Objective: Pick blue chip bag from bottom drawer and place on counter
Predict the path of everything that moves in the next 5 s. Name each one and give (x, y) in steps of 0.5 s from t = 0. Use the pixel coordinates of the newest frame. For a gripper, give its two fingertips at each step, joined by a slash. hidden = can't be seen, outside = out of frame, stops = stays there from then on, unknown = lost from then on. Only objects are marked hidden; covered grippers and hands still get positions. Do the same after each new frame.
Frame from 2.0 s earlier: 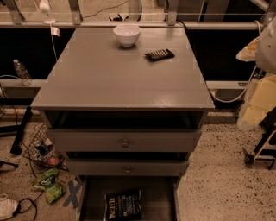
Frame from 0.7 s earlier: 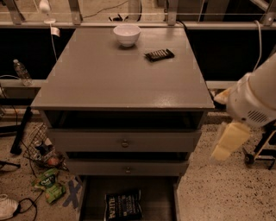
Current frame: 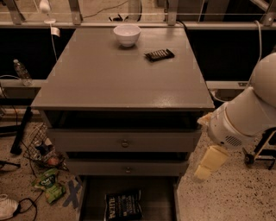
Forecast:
robot gripper with yellow fingers: (197, 179)/(198, 121) (188, 191)/(196, 137) (172, 205)/(186, 159) (160, 206)/(177, 163) (157, 206)/(174, 164) (149, 208)/(168, 170) (134, 212)/(153, 178) (128, 214)/(148, 182) (121, 216)/(142, 186) (118, 216)/(139, 189) (122, 215)/(141, 190)

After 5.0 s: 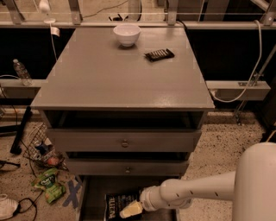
blue chip bag: (123, 206) (123, 206) (123, 206) (123, 206) (123, 206) (123, 206) (118, 205) (117, 204) (116, 204) (114, 203) (113, 202)
robot gripper with yellow fingers: (122, 215)/(141, 190) (121, 215)/(140, 191) (119, 214)/(139, 191) (118, 212)/(139, 191) (119, 210)/(139, 192) (112, 207)/(132, 192) (104, 205)/(124, 193) (104, 206)/(124, 193) (103, 205)/(123, 192) (100, 204)/(121, 191) (99, 204)/(119, 191)

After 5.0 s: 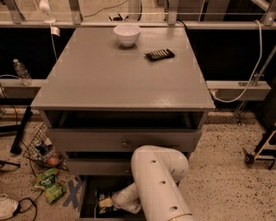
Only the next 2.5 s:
robot gripper with yellow fingers: (99, 204)/(119, 191) (101, 203)/(122, 191) (103, 201)/(124, 191) (105, 201)/(126, 191) (108, 200)/(130, 193) (112, 200)/(134, 194)

